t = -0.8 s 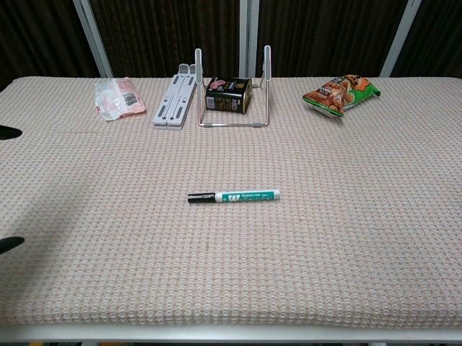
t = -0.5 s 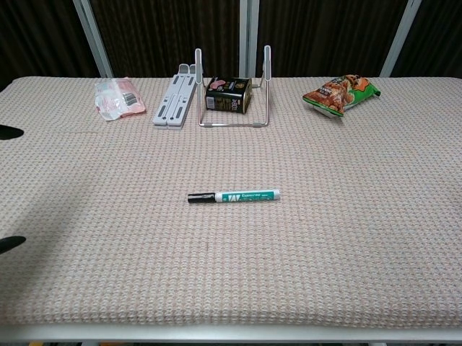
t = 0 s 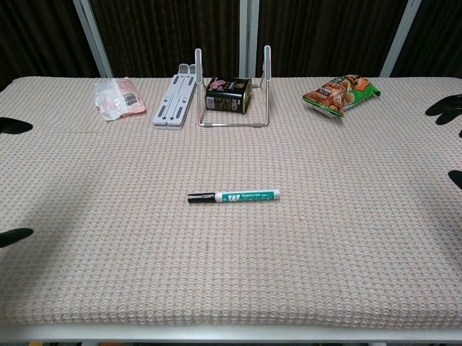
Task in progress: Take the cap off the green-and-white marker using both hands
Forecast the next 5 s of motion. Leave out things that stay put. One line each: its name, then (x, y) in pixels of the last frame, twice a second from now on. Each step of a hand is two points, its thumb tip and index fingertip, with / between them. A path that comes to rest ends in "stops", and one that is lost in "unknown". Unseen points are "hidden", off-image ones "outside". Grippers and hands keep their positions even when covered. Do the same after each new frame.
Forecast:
green-and-white marker: (241, 196) (241, 196) (241, 196) (241, 196) (238, 199) (237, 203) (268, 162) (291, 115) (280, 96) (257, 105) (245, 111)
black marker cap: (201, 197) (201, 197) (201, 197) (201, 197) (199, 204) (200, 215) (227, 169) (246, 114) (235, 92) (213, 103) (202, 111)
left robot hand: (32, 231)/(32, 127) (45, 226)/(46, 123) (52, 225)/(54, 123) (52, 226)/(55, 126) (53, 229)/(56, 129) (54, 231)/(57, 133) (57, 205)/(55, 111) (89, 153)/(84, 75) (155, 111)/(153, 61) (190, 127)/(192, 89) (197, 133)/(197, 99)
right robot hand: (449, 173)/(427, 113) (347, 176)/(330, 150) (295, 187)/(281, 175) (277, 196)/(264, 184) (265, 202)/(252, 190) (262, 203)/(249, 192) (291, 166)/(280, 153) (312, 124)/(303, 109) (301, 107)/(294, 91) (279, 115)/(272, 99) (269, 121)/(261, 106)

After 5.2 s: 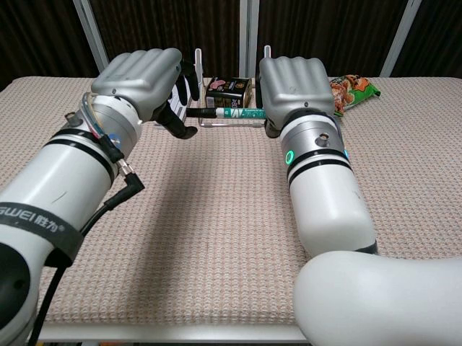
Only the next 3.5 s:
green-and-white marker: (244, 113) (241, 117) (238, 123) (239, 120) (258, 117) (295, 149) (291, 173) (291, 178)
black marker cap: (201, 113) (198, 116) (196, 122) (196, 120) (179, 117) (166, 177) (154, 154) (154, 154)
left robot hand: (196, 130)/(196, 98) (194, 130)/(192, 107) (194, 128)/(191, 114) (195, 128)/(191, 115) (179, 125)/(174, 111) (160, 169)/(155, 139) (150, 177)/(150, 137) (71, 173)/(62, 127)
right robot hand: (267, 123)/(259, 107) (264, 127)/(256, 111) (261, 133)/(253, 118) (262, 130)/(254, 115) (281, 128)/(274, 112) (317, 159)/(309, 144) (314, 178)/(305, 156) (363, 166)/(353, 108)

